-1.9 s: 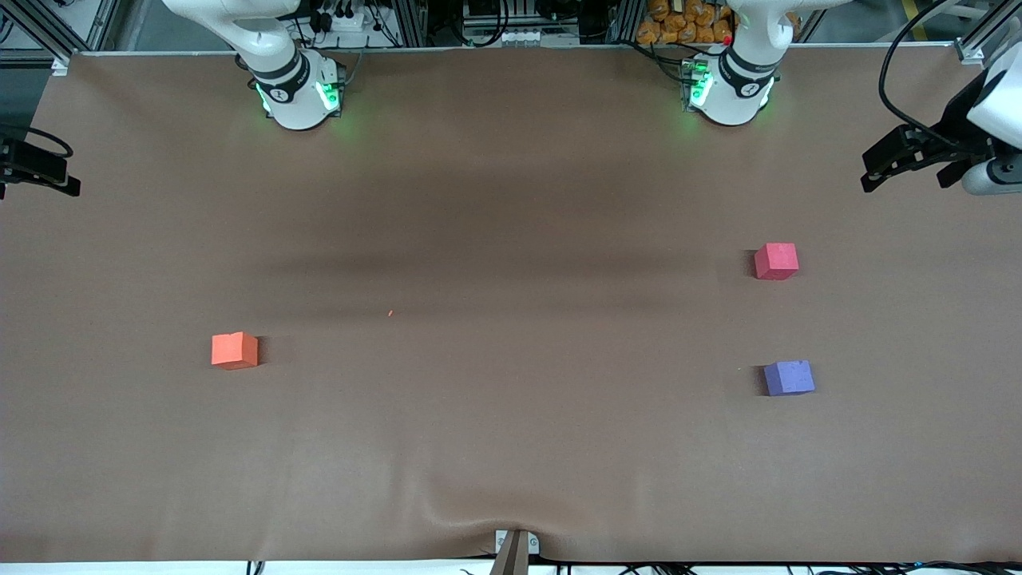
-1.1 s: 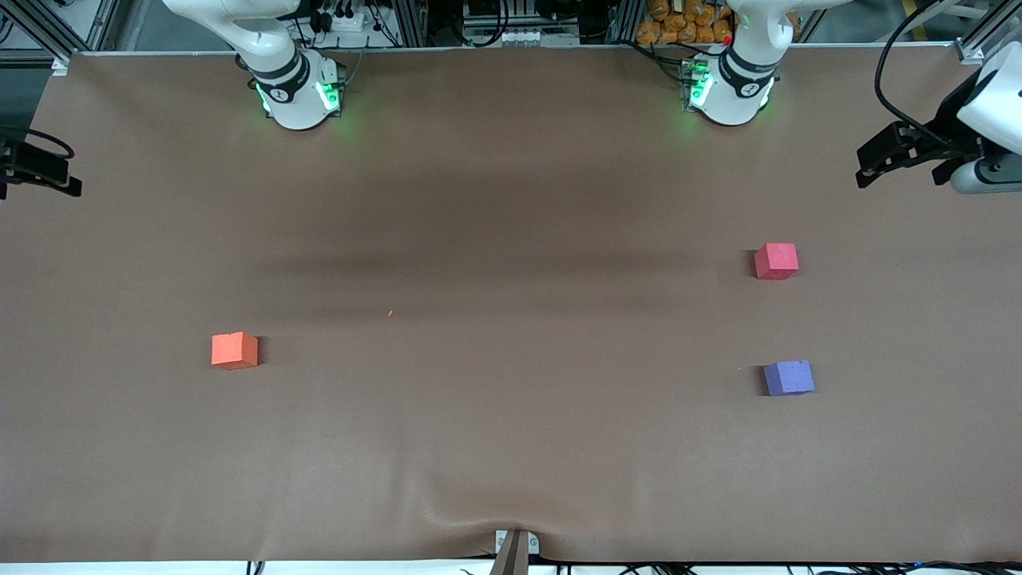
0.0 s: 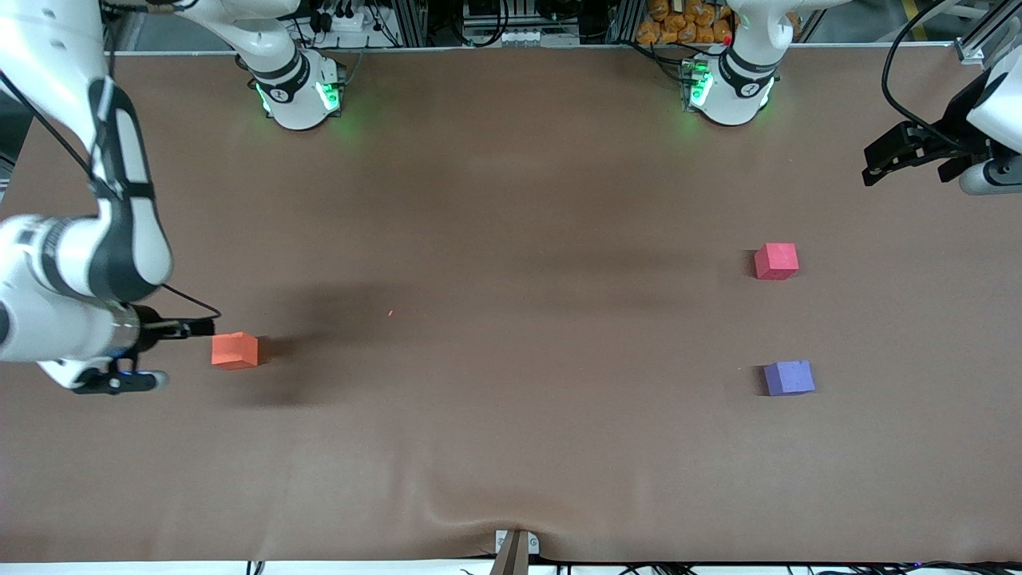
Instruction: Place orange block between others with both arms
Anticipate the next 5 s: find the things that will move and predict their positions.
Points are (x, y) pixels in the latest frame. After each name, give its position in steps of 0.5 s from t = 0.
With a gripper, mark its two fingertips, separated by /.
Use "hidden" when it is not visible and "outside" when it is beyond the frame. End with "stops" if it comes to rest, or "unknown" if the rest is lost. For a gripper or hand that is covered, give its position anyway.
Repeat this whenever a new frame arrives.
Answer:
orange block: (235, 350) (235, 350) (235, 350) (240, 352) (262, 364) (318, 355) (411, 322) (505, 288) (524, 284) stops
robot's left gripper: (867, 182)/(937, 177) (873, 182)/(943, 177) (875, 182)/(945, 176) (872, 183)/(942, 177) (865, 179)/(936, 174) (838, 174)/(910, 173) (840, 174)/(911, 174) (849, 176)/(920, 174) (832, 189)/(901, 189) (717, 218)/(779, 224) (579, 233)/(632, 236)
robot's right gripper: (161, 332)/(210, 330) (192, 352)/(236, 347) (199, 353)/(242, 347) (206, 354)/(246, 349) (222, 359)/(248, 356) (315, 362)/(340, 359) (438, 309)/(464, 307) (502, 280)/(526, 281) (504, 279)/(540, 281) (486, 288)/(529, 290) (316, 241)/(367, 243)

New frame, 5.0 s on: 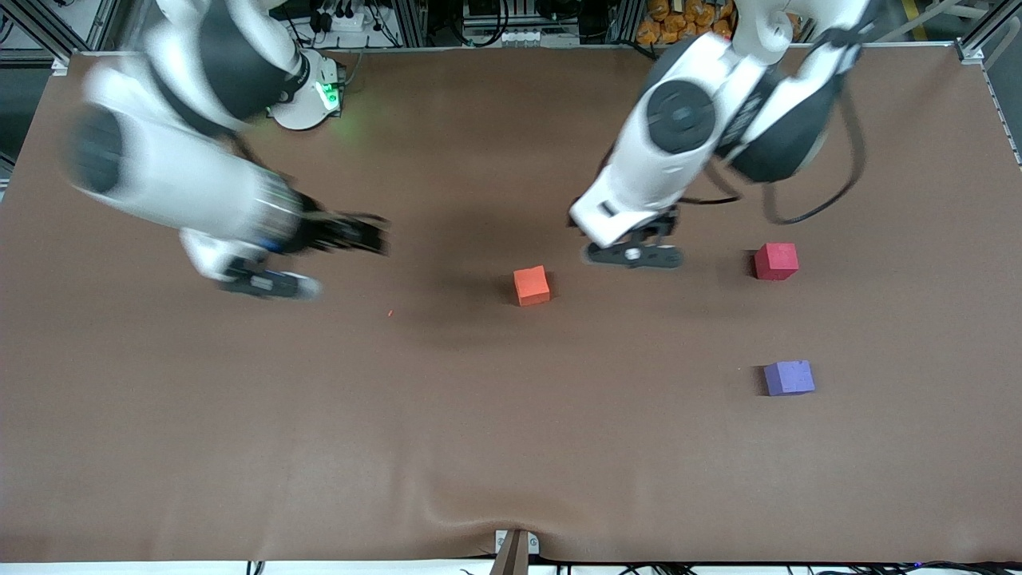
orange block: (532, 286) (532, 286) (532, 286) (532, 286) (532, 286) (545, 296) (599, 315) (722, 296) (793, 295) (786, 301) (785, 308)
robot's left gripper: (584, 232)/(638, 235) (521, 261)/(568, 256) (508, 281)/(550, 271) (513, 294)/(553, 282) (518, 292)/(557, 279) (524, 298)/(547, 289) (585, 315)/(612, 306) (714, 304)/(745, 300) (789, 302)/(817, 302) (780, 303)/(805, 303) (774, 314)/(798, 313)
robot's right gripper: (328, 244)/(379, 247) (117, 222)/(180, 215) (43, 201)/(111, 191) (34, 201)/(102, 191) stops

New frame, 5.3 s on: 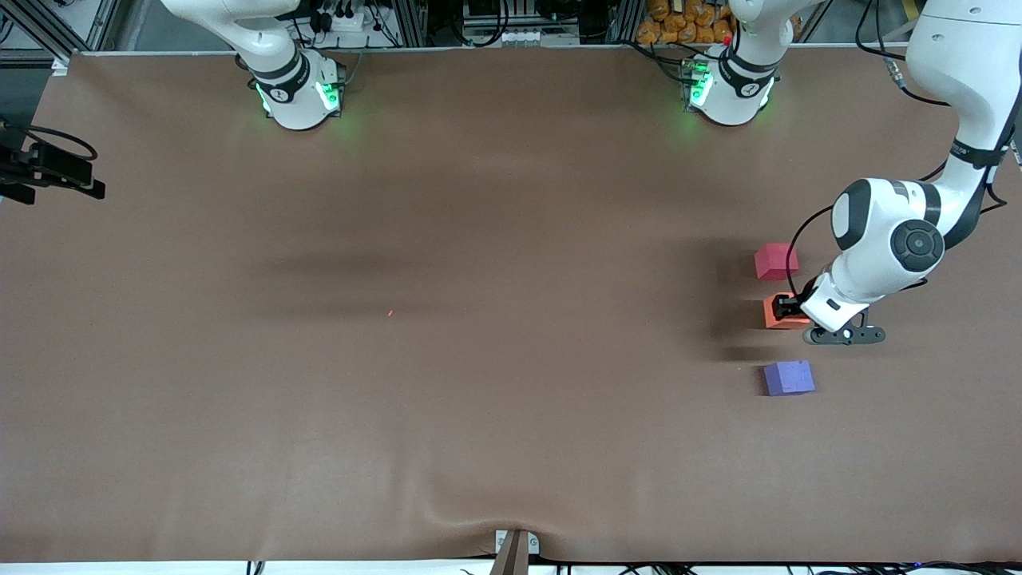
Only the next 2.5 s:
robot's left gripper: (780, 316)/(804, 315) (781, 320)/(805, 320) (773, 323)/(800, 323) (784, 331)/(830, 330) (852, 311)/(914, 307) (897, 249)/(970, 240)

